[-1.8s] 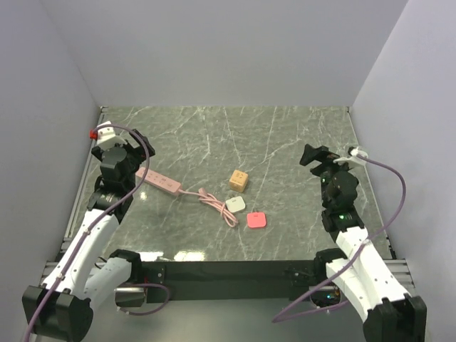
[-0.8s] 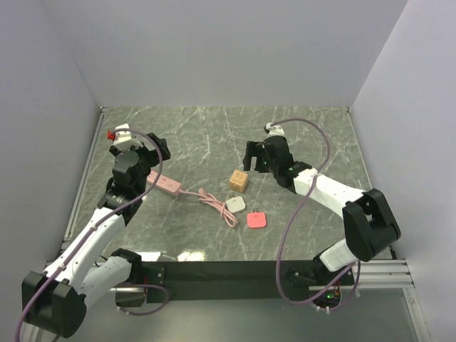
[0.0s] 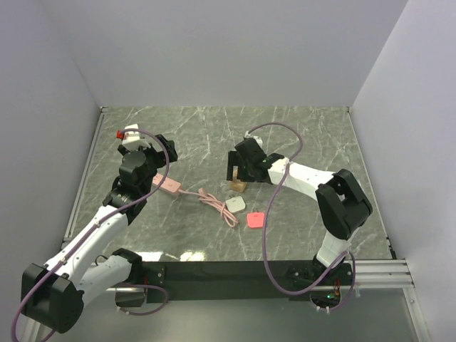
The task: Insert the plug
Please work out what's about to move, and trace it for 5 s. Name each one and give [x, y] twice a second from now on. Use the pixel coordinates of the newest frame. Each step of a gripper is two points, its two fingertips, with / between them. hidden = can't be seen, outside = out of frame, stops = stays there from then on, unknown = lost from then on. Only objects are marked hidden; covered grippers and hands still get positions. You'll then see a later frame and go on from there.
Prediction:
orange cube plug adapter: [239, 180] [239, 182] [238, 181] [238, 165] [234, 160] [231, 164] [230, 166] [230, 168] [231, 172] [226, 158] [228, 161]
robot's left gripper: [148, 147]/[171, 141] [148, 147]/[172, 141] [147, 147]/[171, 141] [162, 146]/[184, 146] [198, 154]/[216, 169] [214, 161]/[231, 180] [219, 166]/[230, 178] [221, 166]/[232, 179] [223, 169]/[234, 180] [219, 161]/[229, 165] [223, 165]/[232, 169]
robot's right gripper: [229, 177]/[251, 178] [229, 179]/[250, 181] [229, 179]/[246, 180] [226, 169]/[241, 169] [230, 157]/[240, 159] [226, 165]/[232, 165] [222, 169]/[228, 169] [224, 165]/[231, 164] [243, 146]/[256, 138] [231, 180]/[246, 160] [224, 176]/[242, 157]

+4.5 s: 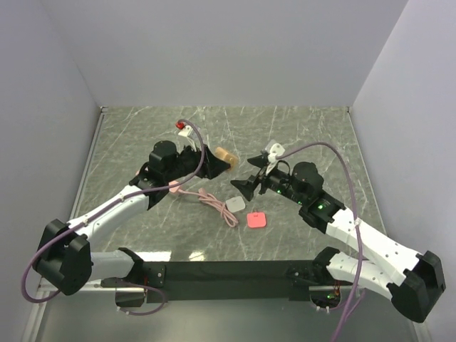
orange cube plug adapter: [226, 158] [228, 161] [230, 163] [231, 165] [230, 164] [229, 164] [232, 166] [233, 164] [232, 158] [229, 160] [225, 167]
robot's left gripper: [219, 161]/[229, 165] [223, 165]/[232, 169] [226, 167]/[233, 172] [227, 168]/[234, 173] [226, 168]/[233, 172] [221, 164]/[232, 172] [214, 162]/[226, 170] [210, 159]/[224, 164] [207, 158]/[222, 162] [169, 159]/[187, 156] [157, 177]/[174, 169]
robot's right gripper: [231, 180]/[246, 160] [224, 176]/[242, 157] [222, 177]/[238, 158] [222, 176]/[236, 159] [222, 175]/[235, 159] [224, 174]/[237, 160] [230, 173]/[244, 159] [225, 181]/[237, 166] [226, 178]/[237, 163] [225, 170]/[230, 155] [224, 177]/[226, 161]

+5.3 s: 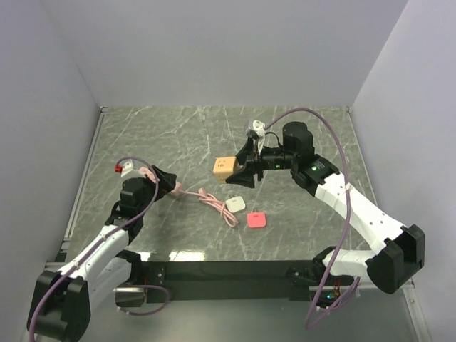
orange cube plug adapter: [226, 170] [230, 173] [232, 173] [231, 171] [224, 162] [217, 164] [213, 169] stops
pink power strip: [159, 181] [159, 181] [172, 175] [209, 172] stops
robot's left gripper: [157, 185]/[174, 175] [162, 194]/[178, 184] [176, 189]/[181, 185] [209, 185]/[214, 183] [203, 180]/[218, 175] [178, 182]/[196, 175] [172, 183]/[189, 176] [172, 184]/[189, 176] [172, 187]/[190, 180] stops
robot's right gripper: [226, 179]/[228, 163] [229, 182]/[231, 166] [231, 183]/[233, 166] [231, 181]/[234, 166] [223, 169]/[231, 157] [214, 172]/[225, 164] [206, 177]/[219, 170] [204, 177]/[219, 170] [203, 182]/[218, 176] [205, 177]/[220, 171] [206, 176]/[221, 172]

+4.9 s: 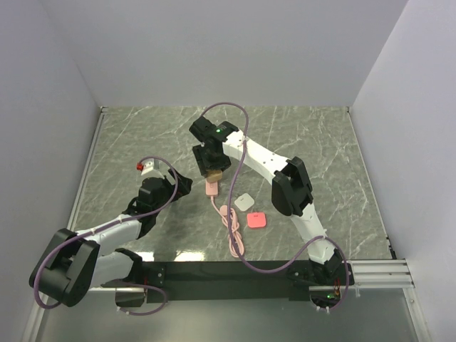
robot's left gripper: [173, 187]/[190, 180] [174, 188]/[191, 181] [174, 189]/[191, 182] [174, 188]/[191, 182] [174, 189]/[191, 182] [175, 190]/[192, 184] [176, 190]/[193, 184] [176, 190]/[193, 184] [177, 191]/[194, 185] [178, 192]/[194, 186] [182, 188]/[199, 184]

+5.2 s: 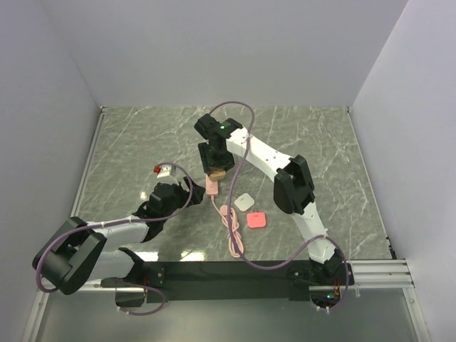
orange cube plug adapter: [217, 171] [235, 154] [246, 151] [248, 139] [245, 140] [254, 144] [253, 164] [241, 189] [246, 197] stops
pink power strip: [211, 173] [212, 173] [214, 175] [217, 180] [239, 193] stops
white square adapter: [244, 202] [244, 202] [244, 202] [244, 202] [255, 200] [260, 198] stops
robot's left gripper: [186, 191]/[203, 188] [201, 184]/[218, 182] [209, 181]/[220, 180] [213, 190]/[224, 186] [237, 206]/[246, 201] [233, 205]/[252, 195] [197, 187]/[216, 180] [189, 184]/[210, 184] [189, 185]/[210, 187] [191, 187]/[211, 188] [191, 189]/[211, 191]
robot's right gripper: [210, 174]/[225, 171] [223, 157]/[239, 154] [242, 150]/[258, 149] [242, 142]/[256, 140] [240, 144]/[253, 141] [248, 149]/[263, 147] [243, 172]/[259, 168] [232, 197]/[248, 191] [238, 201]/[254, 196] stops

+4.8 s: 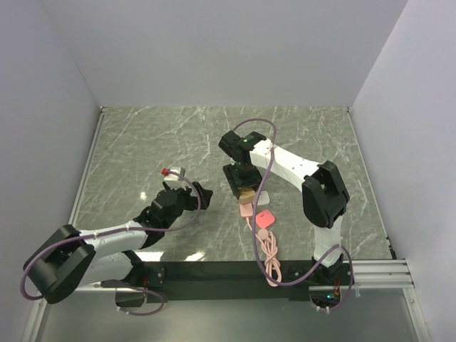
robot's right gripper: [239, 198]/[254, 192] [239, 198]/[254, 192] [239, 198]/[254, 193] [239, 199]/[255, 194] [241, 200]/[257, 196] [241, 199]/[257, 195] [241, 199]/[257, 195] [238, 186]/[254, 182] [240, 197]/[256, 193] stops

